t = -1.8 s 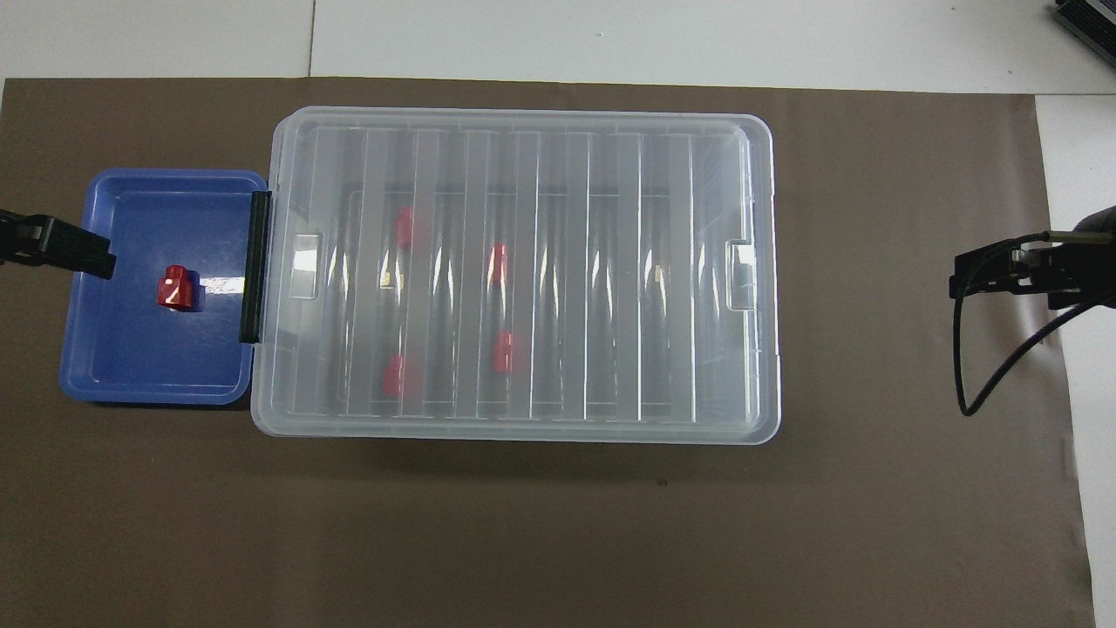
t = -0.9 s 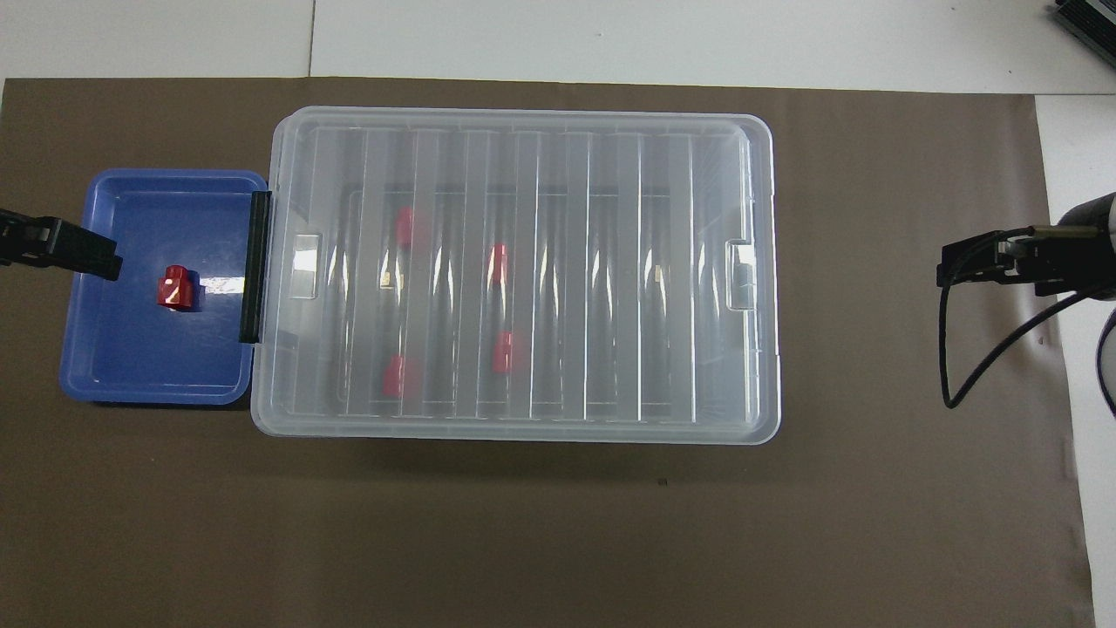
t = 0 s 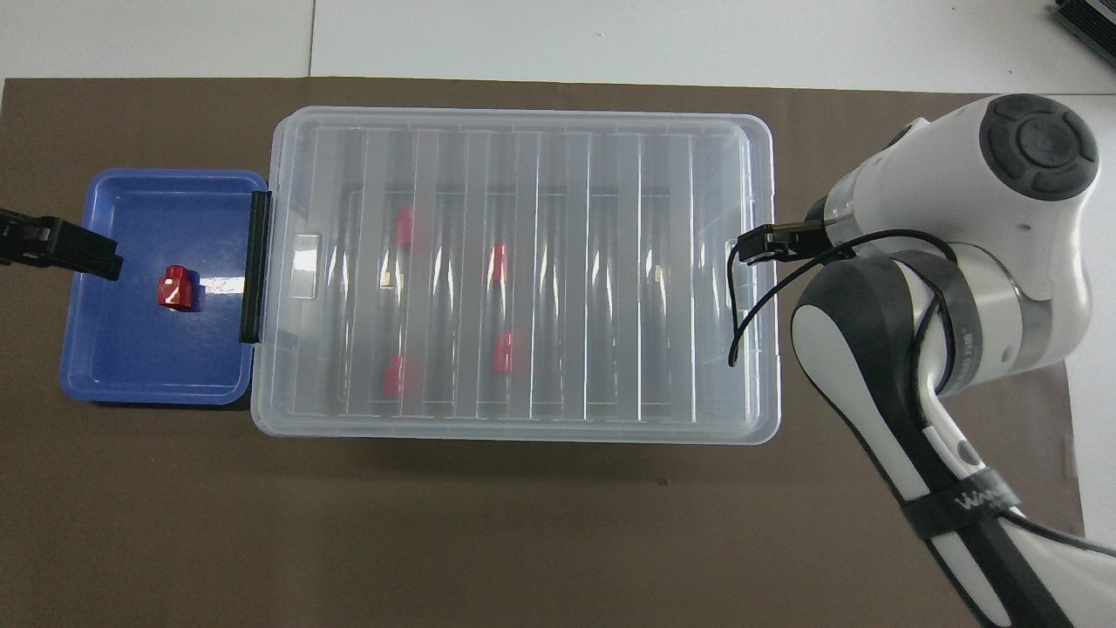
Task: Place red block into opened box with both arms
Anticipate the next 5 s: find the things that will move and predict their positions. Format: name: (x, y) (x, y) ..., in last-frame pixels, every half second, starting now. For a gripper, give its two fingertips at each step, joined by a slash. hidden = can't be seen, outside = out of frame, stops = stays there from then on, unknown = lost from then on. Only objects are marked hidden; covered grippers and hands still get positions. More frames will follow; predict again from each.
clear ribbed plastic lid: (520, 274) (520, 274) (520, 274) (525, 274) (559, 274) (603, 275) (631, 276) (654, 276) (669, 277) (675, 277) (680, 277)
robot's left gripper: (109, 266)/(8, 253) (117, 267)/(16, 252) (119, 256)/(15, 256) (122, 254)/(19, 255) (101, 243)/(6, 251) (155, 230)/(80, 238) (183, 271)/(117, 280) (198, 275)/(135, 284) (199, 281)/(147, 286) (188, 284)/(165, 286) (132, 250)/(105, 254)
robot's right gripper: (832, 255)/(760, 257) (819, 260)/(750, 263) (821, 261)/(752, 263) (840, 256)/(769, 260) (875, 251)/(801, 258) (911, 252)/(834, 261) (943, 256)/(863, 266) (974, 257)/(891, 267) (992, 258)/(907, 270) (1004, 256)/(918, 270) (1018, 255)/(929, 271)

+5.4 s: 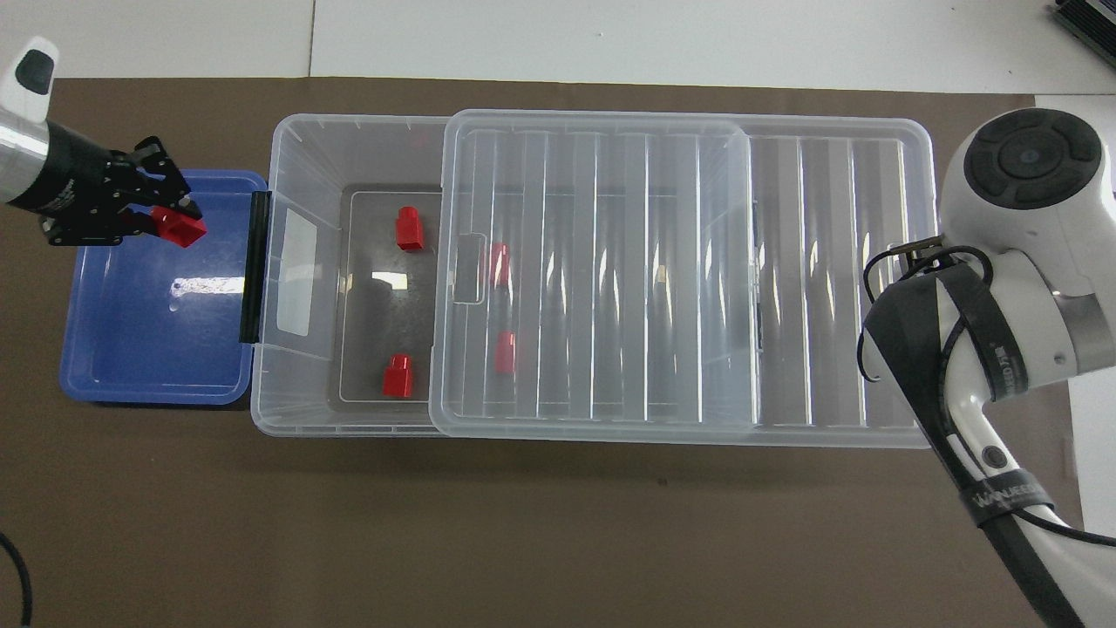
red block: (178, 225) (309, 197) (373, 241) (394, 271) (397, 281) stops
robot's left gripper: (198, 207)/(174, 225) (333, 169)/(317, 192) (387, 230)/(367, 246) (407, 266)/(386, 276) (405, 277)/(384, 284) (417, 268)/(366, 287) (401, 252)/(355, 291) (370, 233)/(346, 291) (340, 216)/(318, 285) (233, 220)/(162, 272) (120, 280)/(21, 291)
robot's right gripper: (1028, 252)/(938, 269) (1037, 258)/(941, 267) (1036, 279)/(945, 271) (1035, 289)/(945, 275) stops

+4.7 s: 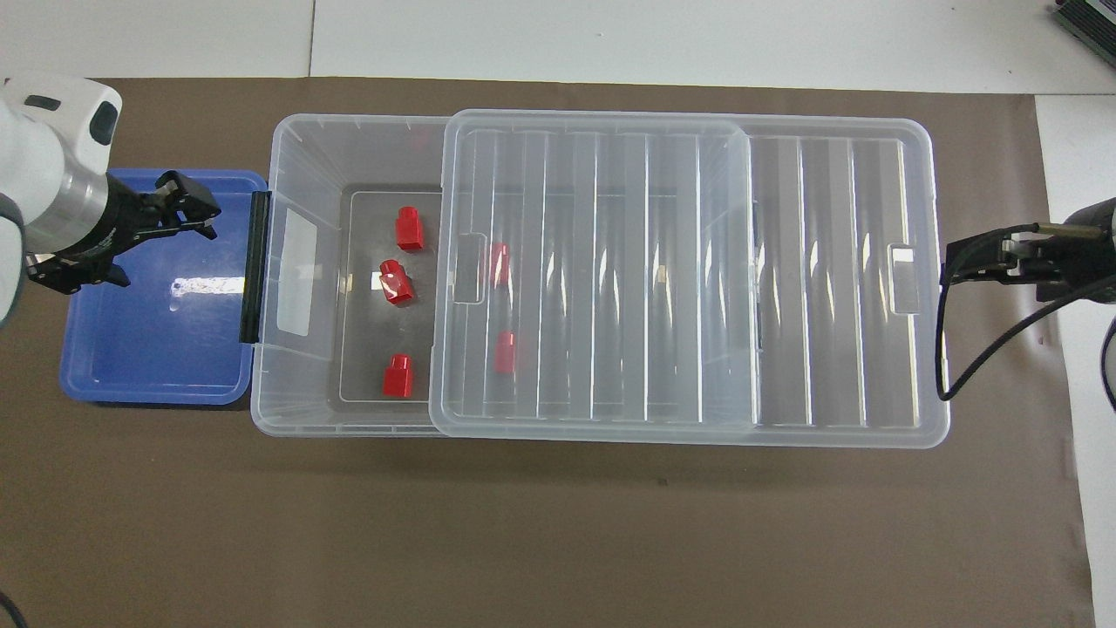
clear ribbed plastic lid: (689, 277) (689, 277) (689, 277) (689, 277) (689, 277) (689, 277) (689, 277) (689, 277) (682, 277) (639, 276) (589, 276)
robot's left gripper: (188, 237)/(104, 276) (108, 293)/(8, 299) (123, 292)/(24, 295) (142, 290)/(48, 293) (120, 283)/(23, 288) (112, 279)/(14, 284) (114, 274)/(16, 279) (114, 274)/(16, 279) (119, 278)/(21, 282) stops
robot's right gripper: (1035, 292)/(945, 278) (1035, 293)/(945, 279) (1035, 293)/(945, 279) (1035, 293)/(945, 279) (1035, 293)/(945, 279) (1031, 293)/(946, 281) (1031, 274)/(1018, 274) (988, 255)/(987, 255) (936, 248)/(935, 248) (891, 246)/(890, 246) (843, 242)/(843, 242)

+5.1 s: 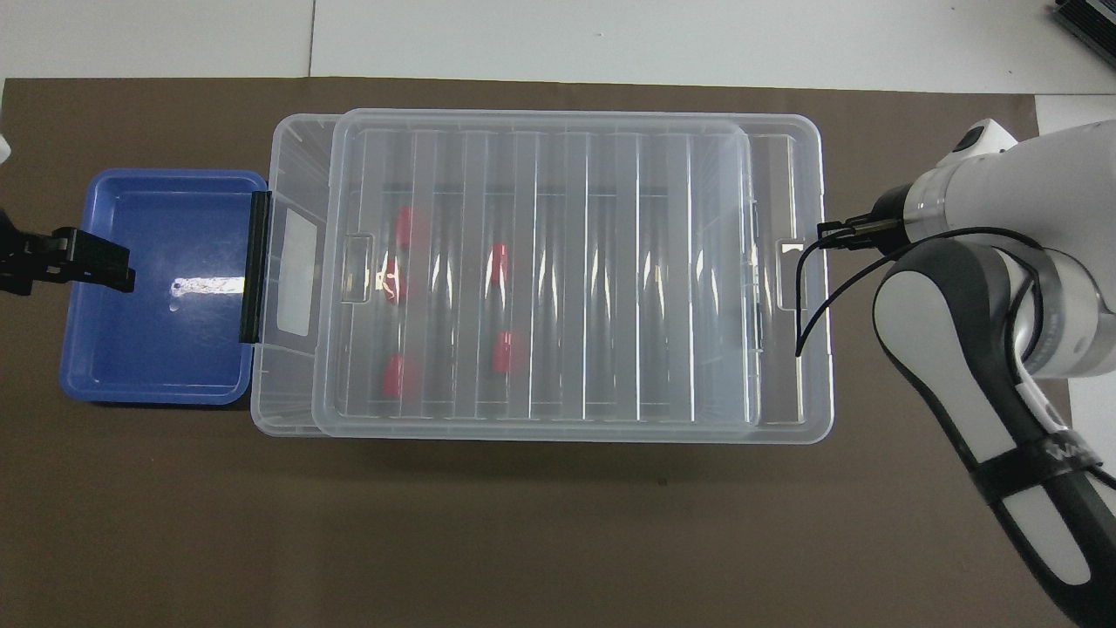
clear ribbed plastic lid: (575, 276) (547, 276) (531, 274) (526, 274) stops
robot's right gripper: (831, 243)/(830, 243) (803, 246)/(802, 246) (787, 248)/(786, 248) (786, 248)/(785, 248) (783, 247)/(782, 247) (803, 244)/(802, 244) (930, 254)/(910, 254) (1055, 306)/(961, 296) (1049, 310)/(957, 298) (1044, 309)/(951, 298) (1029, 310)/(938, 299)

